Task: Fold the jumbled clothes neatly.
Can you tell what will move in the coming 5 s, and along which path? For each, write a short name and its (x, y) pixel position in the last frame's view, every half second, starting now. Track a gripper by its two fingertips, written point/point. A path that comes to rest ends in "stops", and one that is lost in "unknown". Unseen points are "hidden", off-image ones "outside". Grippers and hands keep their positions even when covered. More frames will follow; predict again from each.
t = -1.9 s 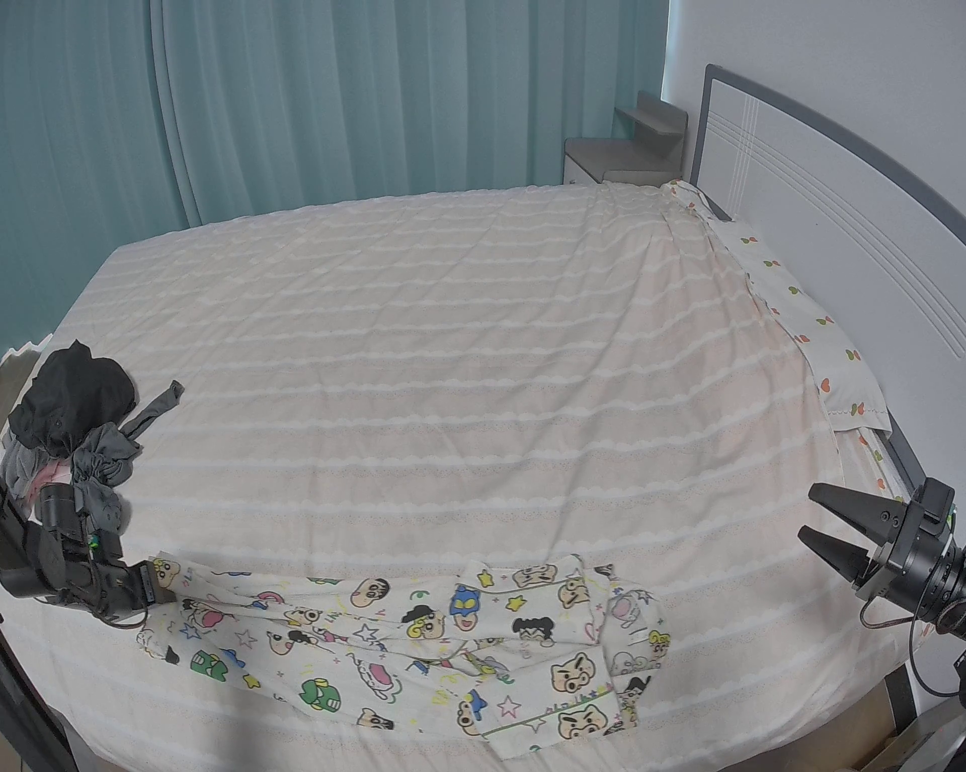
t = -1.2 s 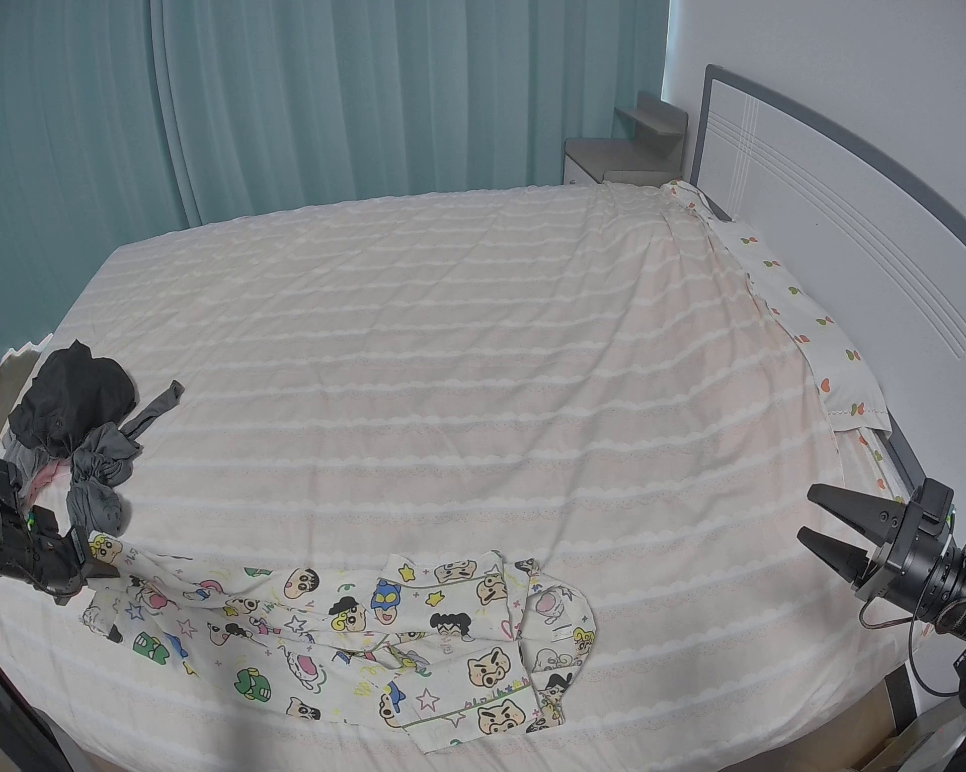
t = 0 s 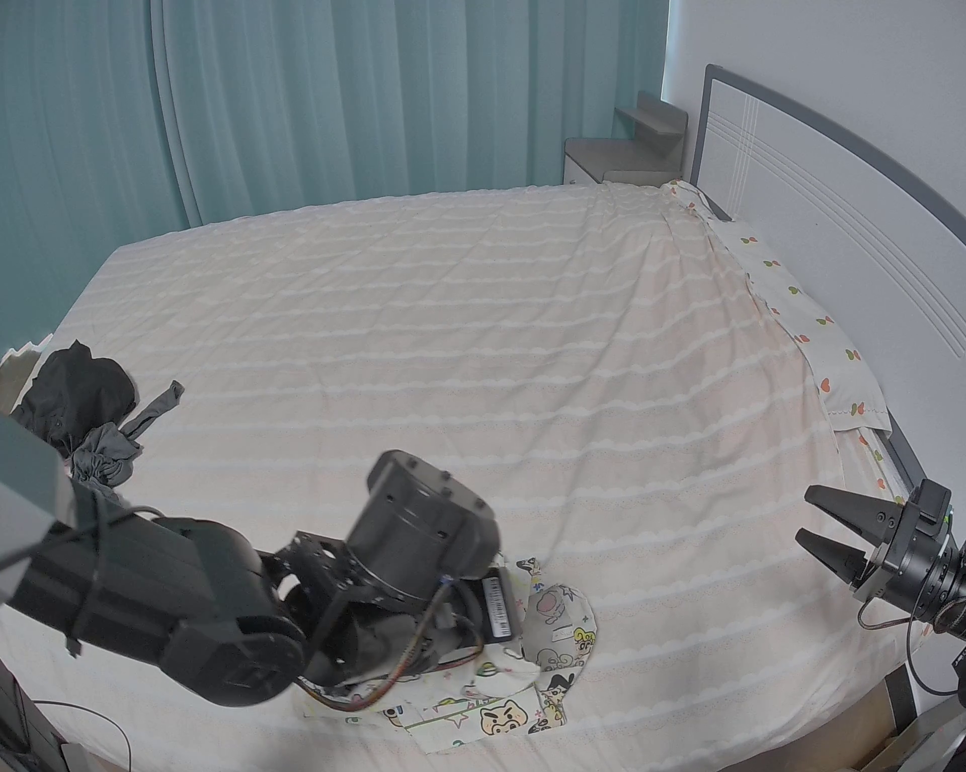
white cartoon-print garment: (447, 647) (468, 650) (477, 647) (477, 624) (475, 608) (472, 595) stops
robot's left gripper: (481, 599)/(488, 597) (516, 611)/(552, 604) (468, 575)/(564, 547) (308, 605)/(392, 579) (254, 650)/(315, 624) (256, 668)/(314, 646) stops
robot's right gripper: (813, 486)/(801, 527) (813, 486)/(801, 528) (808, 493)/(797, 535) (759, 512)/(759, 554) (648, 476)/(678, 520) (553, 508)/(603, 534) (538, 524)/(588, 547) (557, 530)/(559, 531) (578, 487)/(580, 488) (560, 485)/(610, 512) (559, 528)/(613, 550)

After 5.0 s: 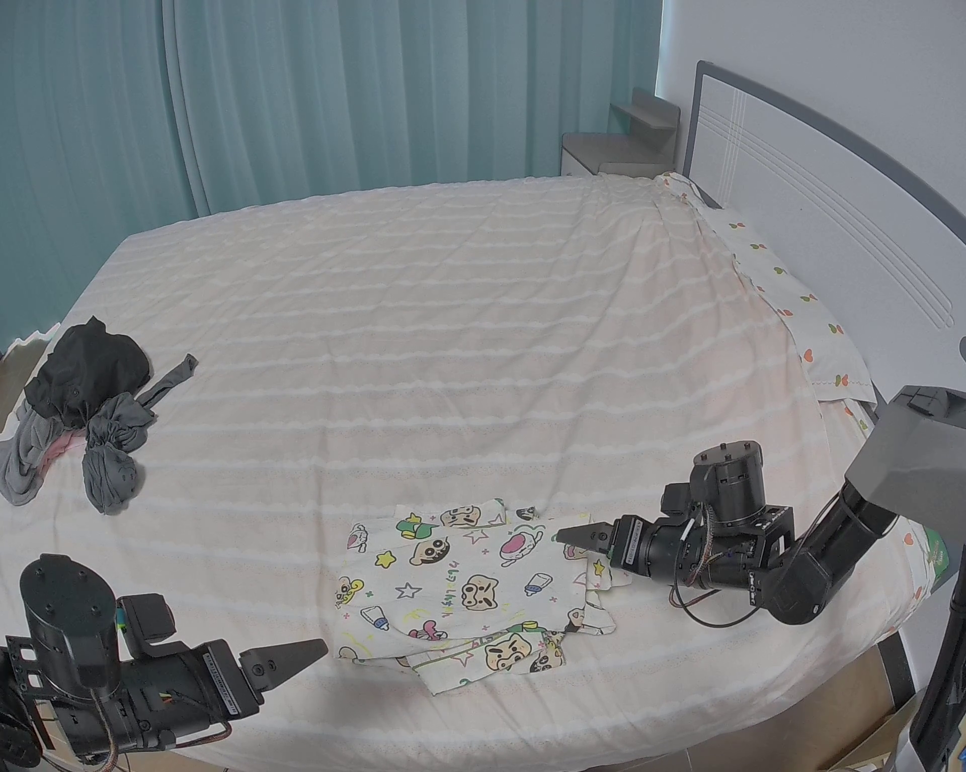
robot's left gripper: (257, 671)/(318, 649) (257, 670)/(318, 648) (258, 671)/(318, 649) (258, 671)/(319, 649) (258, 671)/(319, 649) (258, 671)/(318, 649) (258, 671)/(319, 649) (258, 670)/(319, 648) (264, 671)/(327, 648) (294, 614)/(362, 596) (316, 591)/(377, 578)
robot's right gripper: (559, 528)/(613, 550) (567, 509)/(622, 532) (540, 570)/(598, 584) (526, 600)/(587, 610) (516, 612)/(572, 617) (551, 619)/(554, 619) (579, 631)/(582, 631) (593, 650)/(596, 650) (578, 653)/(626, 648) (608, 596)/(665, 600) (585, 571)/(639, 578)

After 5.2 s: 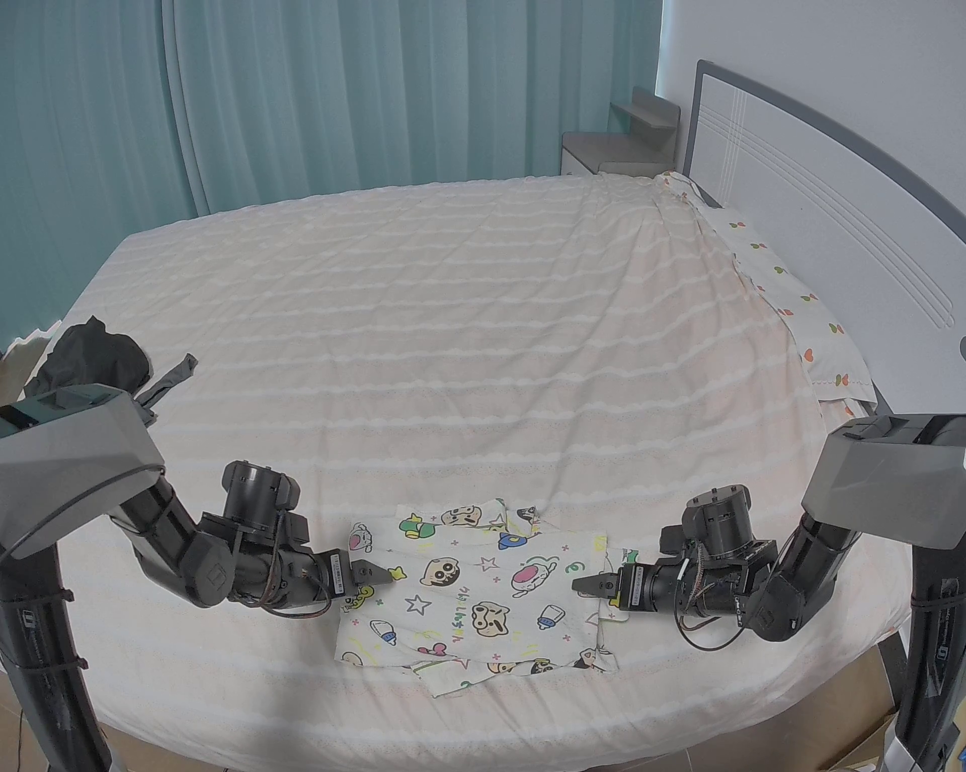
white cartoon-print garment: (480, 597) (480, 597) (479, 596) (480, 592) (489, 586) (501, 583) (520, 586) (535, 592) (531, 605) (523, 602) (515, 596)
robot's left gripper: (327, 589)/(386, 576) (349, 593)/(406, 579) (368, 596)/(407, 585) (387, 575)/(391, 574) (403, 558)/(408, 557) (428, 551)/(432, 550) (453, 547)/(458, 545) (456, 560)/(461, 558) (439, 597)/(443, 596) (433, 606)/(438, 605) (413, 594)/(417, 593)
robot's right gripper: (574, 577)/(628, 583) (538, 585)/(594, 587) (544, 588)/(570, 588) (553, 573)/(556, 573) (556, 559)/(559, 560) (579, 545)/(583, 546) (603, 538)/(606, 539) (609, 545)/(612, 546) (607, 579)/(611, 580) (585, 586)/(639, 597) (596, 593)/(650, 603)

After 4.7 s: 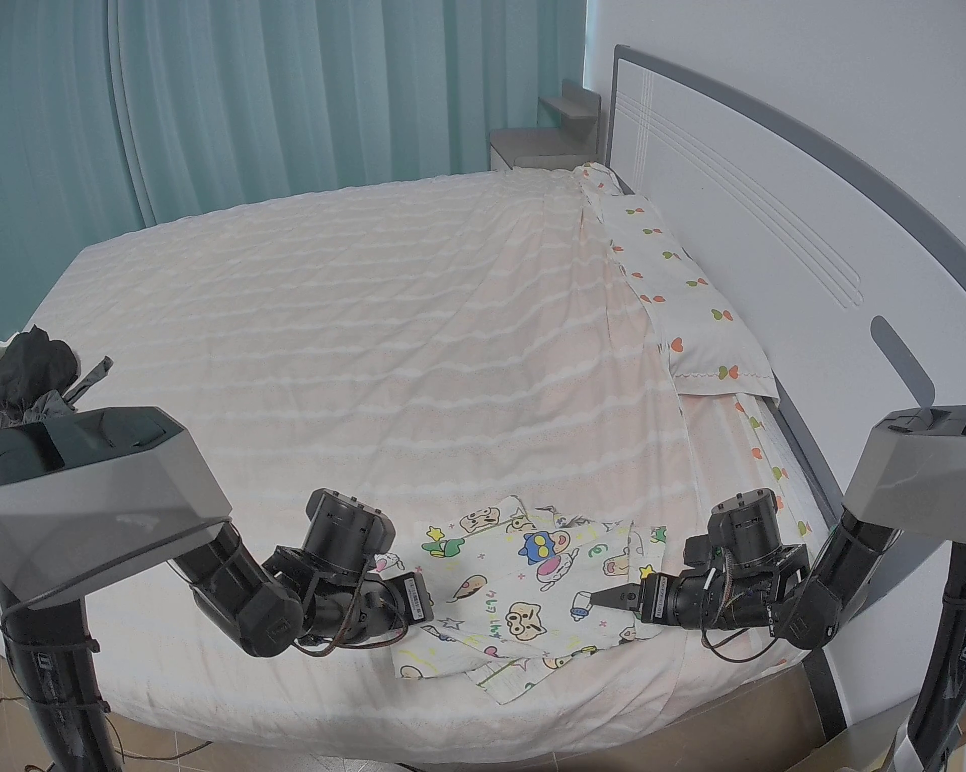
robot's left gripper: (418, 605)/(423, 604) (413, 599)/(419, 597) (351, 596)/(417, 570) (382, 575)/(448, 531) (419, 609)/(484, 571) (406, 646)/(471, 612) (406, 607)/(471, 566) (399, 556)/(454, 511) (376, 528)/(426, 479) (304, 463)/(359, 401) (111, 455)/(166, 383)
robot's right gripper: (592, 591)/(645, 602) (597, 593)/(651, 604) (608, 572)/(661, 584) (566, 504)/(623, 518) (526, 540)/(585, 550) (557, 527)/(614, 543) (574, 523)/(630, 546) (542, 595)/(603, 610) (555, 623)/(617, 636) (648, 559)/(709, 573) (836, 545)/(876, 558)

